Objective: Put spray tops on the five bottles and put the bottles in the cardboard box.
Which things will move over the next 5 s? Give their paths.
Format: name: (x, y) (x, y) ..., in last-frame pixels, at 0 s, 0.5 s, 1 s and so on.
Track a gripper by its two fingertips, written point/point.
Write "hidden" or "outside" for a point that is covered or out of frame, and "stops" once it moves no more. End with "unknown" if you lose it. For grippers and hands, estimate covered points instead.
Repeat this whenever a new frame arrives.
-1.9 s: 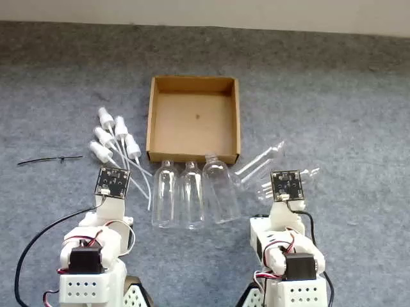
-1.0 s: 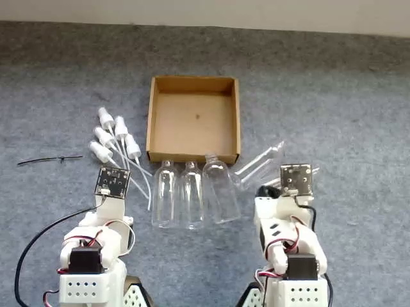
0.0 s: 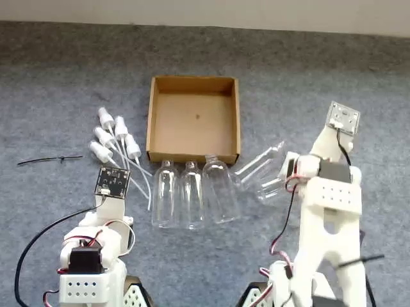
clear plastic bottle: (286, 185) (288, 185) (298, 190) (305, 190) (317, 187) (336, 189) (337, 190) (335, 189) (333, 187) (351, 166) (330, 156)
left gripper: (115, 216)/(120, 217) (115, 216)/(120, 217) (115, 216)/(120, 217) (115, 216)/(120, 217) (115, 216)/(120, 217) (115, 216)/(120, 217) (115, 216)/(120, 217) (115, 216)/(120, 217) (115, 216)/(120, 217) (102, 206)/(114, 208) (73, 185)/(98, 189)
right gripper: (286, 171)/(313, 182) (281, 169)/(304, 191) (285, 181)/(314, 196) (292, 194)/(326, 193) (303, 195)/(336, 186) (317, 194)/(349, 182) (316, 188)/(348, 176) (311, 187)/(344, 174) (307, 189)/(341, 175) (319, 166)/(356, 153) (297, 145)/(336, 137)

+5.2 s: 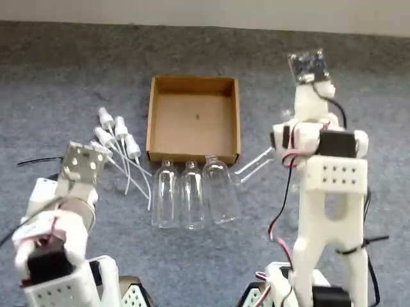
clear plastic bottle: (309, 159) (299, 175) (290, 191) (290, 191) (290, 191) (286, 188) (258, 177) (223, 168) (220, 169) (222, 170) (225, 170)
white spray top with tube: (110, 161) (110, 161) (110, 161) (111, 162) (108, 168) (99, 159) (84, 123) (114, 89) (199, 67) (211, 79) (221, 91)
left gripper: (59, 175)/(90, 180) (64, 162)/(92, 159) (69, 149)/(94, 138) (81, 152)/(104, 141) (86, 162)/(109, 150) (84, 149)/(99, 141) (68, 105)/(87, 99) (98, 60)/(124, 58) (188, 40)/(219, 47) (203, 54)/(231, 62) (216, 70)/(241, 78)
right gripper: (275, 142)/(315, 136) (268, 161)/(305, 154) (261, 180)/(295, 173) (261, 180)/(295, 173) (261, 180)/(295, 173) (258, 177)/(291, 169) (230, 164)/(262, 154) (196, 154)/(227, 141) (195, 157)/(225, 143) (196, 161)/(226, 142) (197, 163)/(229, 142)

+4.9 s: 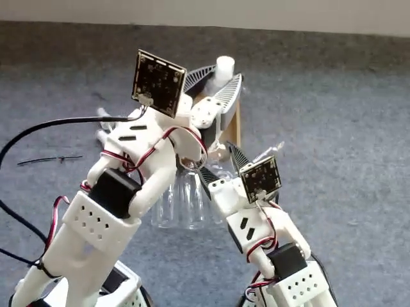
clear plastic bottle: (224, 170) (228, 168) (232, 165) (233, 164) (233, 164) (233, 164) (232, 164) (232, 165) (232, 164) (230, 152) (216, 123)
white spray top with tube: (221, 88) (223, 107) (224, 126) (227, 132) (229, 134) (229, 135) (228, 136) (228, 136) (228, 136) (226, 121) (210, 89)
left gripper: (216, 66)/(241, 74) (216, 86)/(242, 93) (216, 105)/(243, 112) (208, 106)/(237, 114) (198, 102)/(230, 112) (196, 96)/(227, 107) (203, 89)/(229, 101) (202, 99)/(230, 110) (190, 93)/(221, 103) (149, 99)/(185, 107) (101, 130)/(140, 135)
right gripper: (196, 164)/(227, 142) (203, 158)/(234, 141) (211, 153)/(241, 139) (212, 152)/(243, 139) (211, 151)/(243, 138) (211, 150)/(243, 138) (211, 149)/(243, 139) (211, 154)/(243, 140) (211, 151)/(242, 139) (208, 134)/(241, 127) (193, 103)/(228, 98)

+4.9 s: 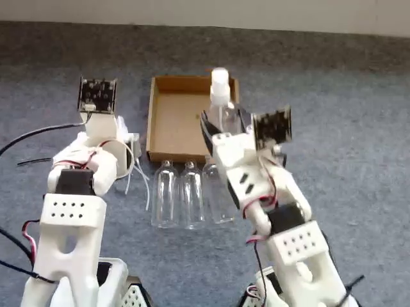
clear plastic bottle: (226, 131) (198, 110) (222, 153) (225, 159) (228, 164) (228, 164) (231, 162) (236, 160) (234, 163) stops
white spray top with tube: (221, 98) (189, 75) (217, 121) (220, 129) (223, 136) (225, 135) (227, 134) (231, 131) (231, 133) stops
left gripper: (99, 131)/(138, 136) (109, 122)/(149, 128) (135, 86)/(178, 95) (161, 91)/(200, 102) (185, 95)/(220, 108) (192, 95)/(226, 111) (183, 102)/(221, 122) (189, 93)/(225, 111) (193, 90)/(228, 106) (199, 90)/(232, 107) (196, 87)/(234, 110)
right gripper: (203, 111)/(238, 106) (174, 92)/(208, 85) (201, 136)/(235, 130) (204, 142)/(236, 135) (206, 148)/(238, 139) (207, 146)/(239, 138) (211, 144)/(241, 136) (213, 140)/(246, 133) (212, 143)/(244, 135) (210, 145)/(242, 135) (208, 145)/(241, 134)

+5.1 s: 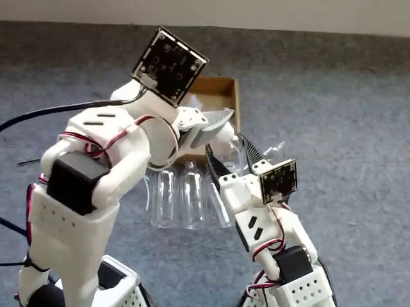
clear plastic bottle: (231, 164) (229, 152) (202, 129) (180, 130) (182, 136) (183, 125) (171, 86) (166, 72) (170, 78) (171, 82) (170, 84)
white spray top with tube: (227, 135) (222, 120) (192, 92) (166, 95) (170, 104) (175, 96) (165, 55) (159, 45) (164, 53) (165, 58) (164, 61)
left gripper: (194, 86)/(234, 111) (151, 116)/(194, 138) (152, 141)/(193, 163) (142, 142)/(183, 165) (138, 135)/(179, 161) (129, 133)/(172, 154) (101, 128)/(148, 136) (84, 126)/(135, 129) stops
right gripper: (208, 145)/(240, 134) (205, 132)/(240, 124) (178, 110)/(211, 102) (154, 115)/(186, 105) (156, 121)/(188, 110) (158, 109)/(189, 98) (150, 70)/(180, 62) (146, 61)/(176, 52) (153, 66)/(181, 59) (153, 70)/(182, 63) (152, 72)/(181, 65)

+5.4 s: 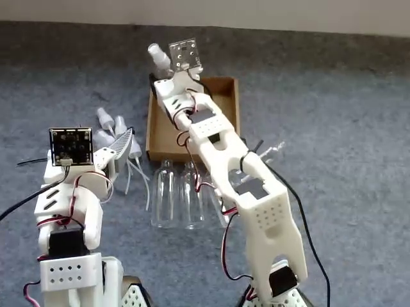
left gripper: (81, 125)/(133, 128) (81, 125)/(133, 128) (81, 125)/(133, 128) (81, 125)/(133, 128) (81, 125)/(133, 128) (81, 125)/(133, 128) (81, 125)/(133, 128) (83, 128)/(134, 130) (90, 128)/(140, 132) stops
right gripper: (151, 74)/(180, 67) (153, 77)/(183, 70) (155, 81)/(186, 72) (153, 69)/(188, 61) (148, 35)/(189, 29) (181, 35)/(225, 29) (259, 74)/(301, 75) (266, 121)/(303, 122) (265, 151)/(300, 150) (258, 154)/(286, 166) (253, 155)/(278, 175)

